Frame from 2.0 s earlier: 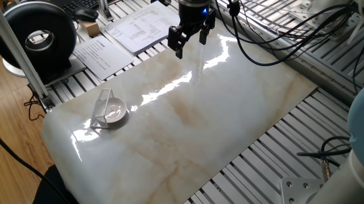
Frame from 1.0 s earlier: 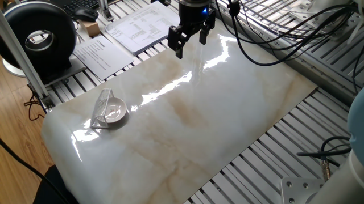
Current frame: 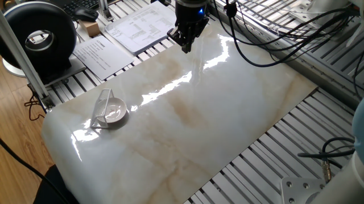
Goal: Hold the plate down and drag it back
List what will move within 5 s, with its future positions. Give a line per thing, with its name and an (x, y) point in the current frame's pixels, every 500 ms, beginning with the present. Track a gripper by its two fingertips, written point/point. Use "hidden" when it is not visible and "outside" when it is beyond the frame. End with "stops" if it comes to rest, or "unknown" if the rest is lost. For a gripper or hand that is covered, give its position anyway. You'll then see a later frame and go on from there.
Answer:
gripper: (185, 51)/(185, 51) (184, 52)/(186, 51) (172, 55)/(180, 51) (160, 60)/(169, 55) (157, 63)/(167, 57) (152, 64)/(162, 59) (152, 64)/(162, 59) (145, 69)/(154, 64) (147, 71)/(157, 65) (139, 79)/(149, 73) (134, 85)/(145, 79)

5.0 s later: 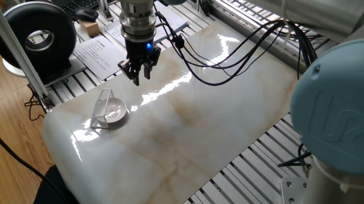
gripper: (135, 84)/(146, 78) (127, 92)/(138, 85) (123, 98)/(134, 92) (121, 101)/(134, 95) (121, 104)/(133, 99) (120, 105)/(132, 100) (120, 104)/(131, 100) (120, 105)/(131, 101) (120, 107)/(131, 103) (120, 109)/(131, 105) (123, 109)/(128, 107)

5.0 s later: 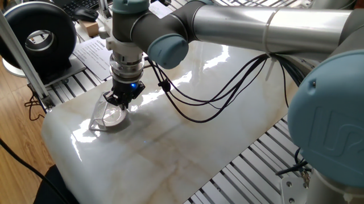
small white plate: (113, 113) (115, 113) (119, 112) (121, 112) (128, 111) (133, 111) (140, 110) (154, 109) (164, 107) (173, 106) (184, 104)
gripper: (124, 108)/(127, 107) (128, 106)/(128, 106) (132, 104)/(133, 104) (134, 103)/(135, 103) (139, 102)/(140, 101) (145, 101)/(145, 101) (151, 100)/(152, 100) (163, 99)/(164, 99) (173, 96)/(173, 96) (181, 96)/(181, 96) (194, 94)/(194, 93)

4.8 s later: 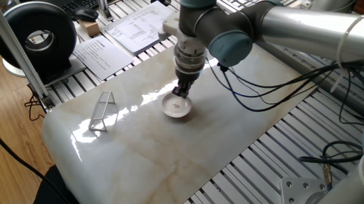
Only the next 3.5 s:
small white plate: (177, 105) (195, 103) (207, 101) (212, 100) stops
gripper: (185, 95)/(185, 95) (200, 93)/(200, 93) (210, 91)/(210, 91) (217, 94)/(222, 84) (222, 91)/(225, 84) (226, 88)/(226, 88) (243, 85)/(243, 85) (254, 86)/(254, 85)

